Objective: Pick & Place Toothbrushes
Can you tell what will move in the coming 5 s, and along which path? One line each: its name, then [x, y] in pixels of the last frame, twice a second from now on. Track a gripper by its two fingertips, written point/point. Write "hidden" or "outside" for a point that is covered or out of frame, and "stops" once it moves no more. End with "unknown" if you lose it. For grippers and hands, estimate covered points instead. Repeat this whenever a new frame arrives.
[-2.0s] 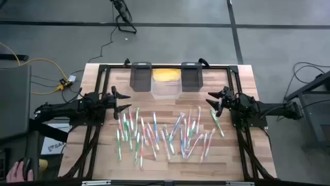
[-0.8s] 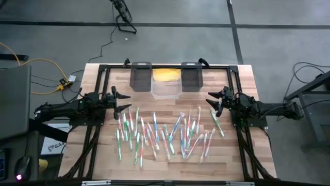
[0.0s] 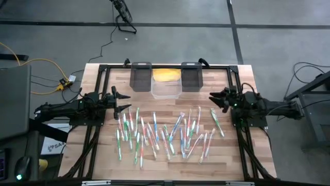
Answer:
green wrapped toothbrush: [218, 122] [218, 122] [218, 122] [218, 123] [217, 123] [214, 114] [200, 84] [193, 75] [191, 76] [191, 77] [190, 79]
robot's right gripper: [208, 97]/[209, 94] [213, 110]/[217, 109] [217, 120]/[222, 118] [213, 123]/[219, 121] [214, 122]/[218, 121] [215, 114]/[215, 114] [198, 82]/[198, 82] [192, 73]/[192, 73] [193, 73]/[194, 73] [195, 78]/[199, 75] [203, 93]/[207, 91]

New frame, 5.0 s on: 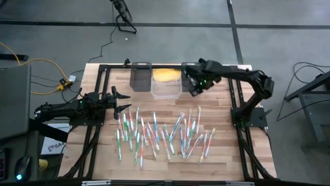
red wrapped toothbrush: [210, 143] [210, 143] [210, 143] [210, 143] [214, 142] [210, 131] [197, 110] [186, 92] [177, 81] [172, 80] [170, 83]
robot's right gripper: [202, 92]/[207, 89] [213, 119]/[219, 118] [209, 131]/[215, 131] [210, 133]/[217, 133] [214, 132]/[217, 132] [209, 129]/[209, 129] [194, 107]/[194, 107] [180, 82]/[180, 82] [172, 73]/[172, 73] [166, 73]/[166, 73] [165, 76]/[165, 76]

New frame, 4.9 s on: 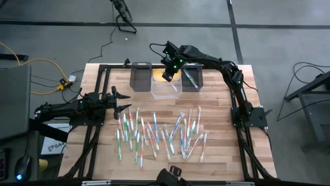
red wrapped toothbrush: [171, 82] [169, 86] [169, 87] [167, 88] stops
red wrapped toothbrush: [199, 120] [199, 120] [199, 120] [199, 120] [199, 120] [199, 120] [199, 120] [199, 120] [198, 121] [205, 121] [192, 105]
pink wrapped toothbrush: [194, 146] [194, 146] [194, 146] [194, 146] [194, 146] [194, 146] [194, 146] [194, 146] [194, 146] [212, 147] [212, 147]
red wrapped toothbrush: [204, 148] [204, 148] [204, 148] [204, 148] [204, 148] [204, 148] [204, 148] [204, 148] [204, 148] [219, 155] [219, 155]
robot's right gripper: [166, 76]/[166, 76] [164, 80]/[164, 80] [166, 81]/[166, 81] [165, 84]/[167, 81] [174, 88]/[177, 83] [183, 98]/[187, 93] [193, 106]/[198, 102] [199, 112]/[204, 109] [198, 114]/[201, 112] [199, 112]/[200, 112] [184, 97]/[184, 96]

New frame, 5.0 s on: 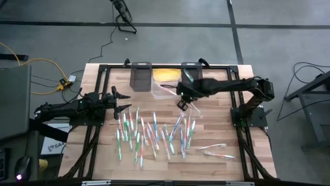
red wrapped toothbrush: [192, 105] [177, 89] [172, 85] [170, 85] [168, 87] stops
green wrapped toothbrush: [191, 134] [191, 134] [191, 134] [191, 134] [191, 134] [191, 134] [191, 134] [191, 134] [191, 134] [191, 134] [211, 136]
robot's right gripper: [184, 97]/[184, 96] [166, 80]/[166, 80] [161, 76]/[161, 76] [162, 80]/[163, 80] [162, 85]/[163, 82] [173, 96]/[176, 92] [188, 113]/[191, 110] [188, 112]/[192, 110] [189, 113]/[193, 112] [188, 114]/[191, 113] [188, 113]/[189, 113]

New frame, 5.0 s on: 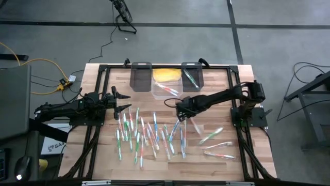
red wrapped toothbrush: [194, 122] [188, 112] [181, 102] [175, 92] [170, 85] [168, 87] stops
robot's right gripper: [188, 113]/[189, 113] [178, 102]/[178, 102] [169, 84]/[169, 84] [159, 75]/[159, 75] [161, 79]/[161, 79] [163, 80]/[163, 80] [168, 87]/[170, 83] [181, 100]/[183, 96] [192, 114]/[195, 109] [208, 130]/[209, 124] [213, 137]/[213, 132]

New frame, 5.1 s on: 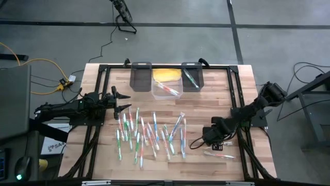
green wrapped toothbrush: [212, 136] [213, 136] [205, 129] [193, 100] [189, 75] [189, 76] stops
robot's right gripper: [214, 138]/[214, 133] [211, 136]/[211, 133] [204, 131]/[204, 131] [191, 102]/[191, 102] [189, 75]/[189, 75] [192, 75]/[193, 75] [192, 76]/[194, 75] [198, 81]/[201, 78] [205, 102]/[208, 98] [212, 122]/[214, 117] [219, 138]/[220, 133]

